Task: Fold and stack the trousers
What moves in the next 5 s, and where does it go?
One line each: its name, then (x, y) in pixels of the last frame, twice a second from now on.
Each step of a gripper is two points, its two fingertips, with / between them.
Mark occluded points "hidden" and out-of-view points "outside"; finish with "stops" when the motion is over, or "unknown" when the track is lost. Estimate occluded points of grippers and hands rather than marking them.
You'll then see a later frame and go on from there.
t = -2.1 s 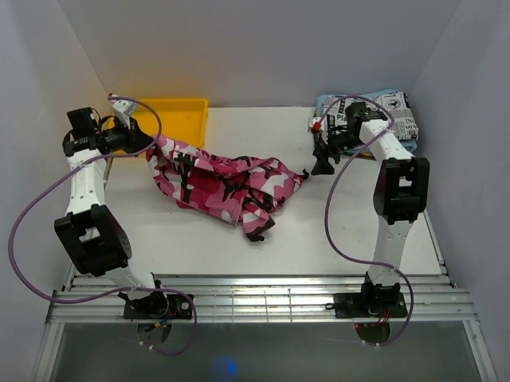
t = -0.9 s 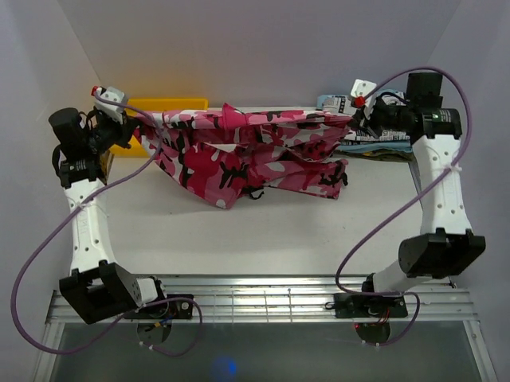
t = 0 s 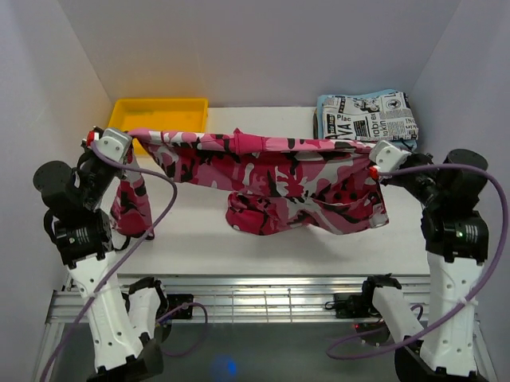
pink camouflage trousers: (270, 182) (282, 187) (293, 185) (293, 182) (293, 180) (292, 180) (294, 183) (283, 191) (285, 196) (285, 202) (284, 202)
robot's left gripper: (126, 132)/(126, 132) (172, 137)/(177, 139) (233, 175)/(236, 196) (272, 228)/(267, 247) (280, 220)/(276, 239) (289, 227)/(286, 240) (241, 183)/(241, 183) (173, 216)/(173, 216) (147, 197)/(155, 207) (157, 217)/(161, 231) (162, 233)/(163, 244)
robot's right gripper: (386, 146)/(387, 145) (371, 153)/(372, 152) (391, 176)/(411, 162) (372, 225)/(390, 222) (373, 225)/(373, 225) (376, 214)/(376, 214) (391, 205)/(391, 205) (397, 211)/(397, 211) (404, 217)/(404, 217) (408, 216)/(408, 216) (408, 215)/(408, 215)

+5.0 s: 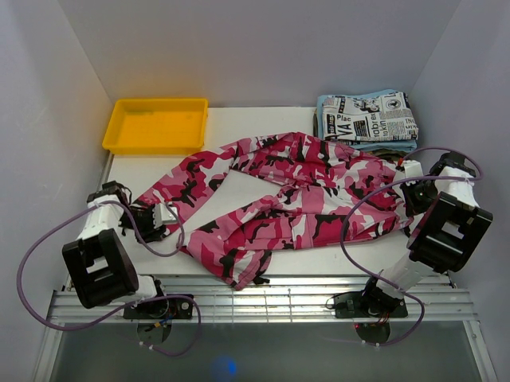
robot's left gripper: (161, 228)/(163, 239) (162, 234)/(162, 234) (150, 130)/(150, 130) (139, 119)/(139, 119) (138, 158)/(138, 158) (102, 153)/(119, 149) (163, 164)/(175, 167) (126, 183)/(140, 182) (203, 155)/(211, 175) (269, 262)/(263, 282) (248, 219)/(248, 219)
robot's right gripper: (408, 215)/(408, 215) (409, 212)/(409, 212) (411, 210)/(411, 210) (420, 213)/(420, 213) (422, 210)/(422, 210) (420, 209)/(420, 209) (417, 211)/(417, 211) stops

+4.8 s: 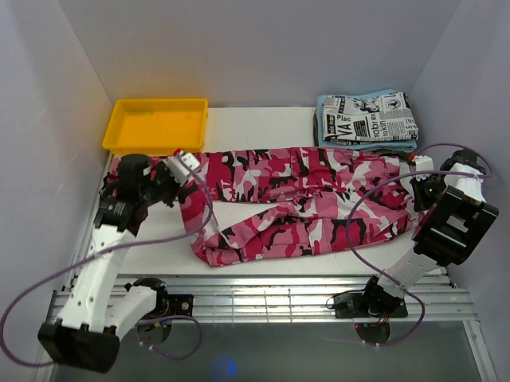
pink camouflage trousers: (279, 198) (272, 201) (269, 204) (267, 207) (267, 207) (267, 206) (268, 203) (267, 206) (267, 206) (270, 201) (275, 194)
robot's left gripper: (188, 184)/(188, 184) (130, 217)/(130, 217) (106, 229)/(106, 229) (99, 209)/(112, 221) (114, 227)/(130, 238) (117, 241)/(117, 241) (102, 209)/(102, 209) (116, 230)/(132, 249) (92, 214)/(110, 214) (115, 235)/(127, 234) (113, 181)/(113, 181)
robot's right gripper: (416, 210)/(416, 210) (418, 212)/(418, 212) (414, 216)/(414, 216) (417, 221)/(417, 221) (418, 219)/(418, 219) stops

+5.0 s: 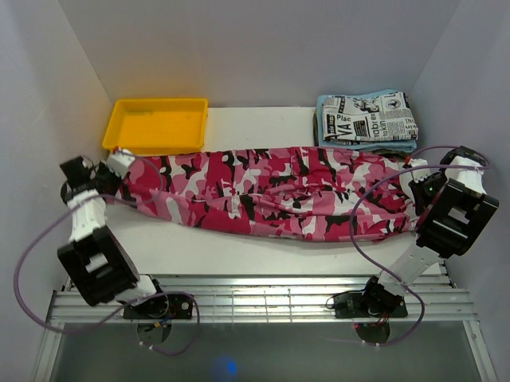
pink camouflage trousers: (275, 193) (268, 201) (265, 204) (264, 205) (262, 207) (261, 208) (261, 208) (259, 206) (258, 205) (258, 205) (259, 209)
robot's left gripper: (119, 182)/(119, 182) (79, 211)/(103, 227) (84, 204)/(101, 211) (112, 223)/(120, 224) (114, 242)/(116, 244) (106, 233)/(122, 253) (120, 246)/(124, 250) (110, 222)/(117, 226) (114, 202)/(129, 212) (137, 220)/(150, 229) (134, 208)/(147, 217)
robot's right gripper: (418, 215)/(418, 215) (418, 217)/(418, 217) (418, 217)/(418, 217) (418, 215)/(418, 215) (418, 215)/(418, 215) (419, 213)/(419, 213) (413, 226)/(413, 226) (412, 236)/(412, 235) (415, 190)/(428, 183) (386, 248)/(390, 245) (412, 213)/(418, 209)

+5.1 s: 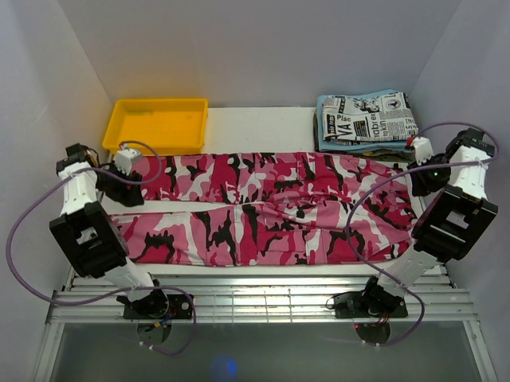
robot's left gripper: (131, 194)/(144, 202) (136, 185)/(150, 188) (134, 201)/(147, 206) (117, 153)/(136, 162) (120, 154)/(139, 160) (123, 162)/(142, 168) (122, 164)/(142, 169) (123, 164)/(142, 169) (115, 161)/(135, 166) (115, 156)/(126, 167) (119, 161)/(125, 173)
robot's right gripper: (412, 196)/(418, 192) (372, 187)/(377, 185) (378, 205)/(380, 203) (383, 163)/(396, 152) (378, 177)/(384, 171) (383, 173)/(383, 173) (366, 220)/(372, 199) (367, 198)/(374, 187) (362, 215)/(369, 204) (373, 206)/(373, 206) (383, 191)/(384, 191)

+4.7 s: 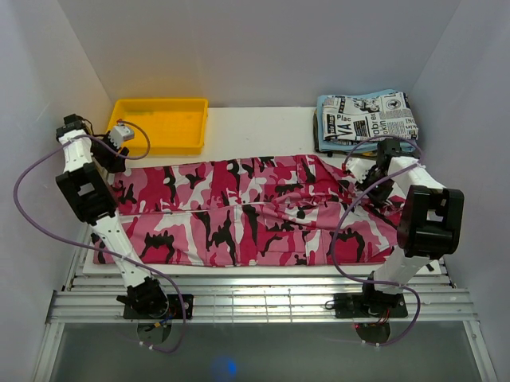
pink camouflage trousers: (254, 215) (256, 214) (257, 213) (262, 209) (279, 197) (292, 195) (278, 222) (279, 222) (280, 222) (278, 221) (270, 219)
robot's left gripper: (117, 160)/(125, 170) (120, 161)/(126, 173) (126, 171)/(126, 171) (118, 156)/(118, 156) (97, 107)/(97, 107) (84, 139)/(84, 139) (128, 251)/(128, 251) (87, 226)/(99, 237) (119, 185)/(134, 202) (133, 219)/(148, 228) (103, 213)/(114, 216)
robot's right gripper: (375, 203)/(375, 203) (384, 190)/(385, 190) (392, 177)/(392, 177) (416, 158)/(416, 157) (414, 152)/(414, 151) (436, 168)/(437, 168) (419, 225)/(419, 224) (419, 228)/(432, 213) (411, 201)/(424, 194) (422, 200)/(445, 197) (414, 213)/(436, 212)

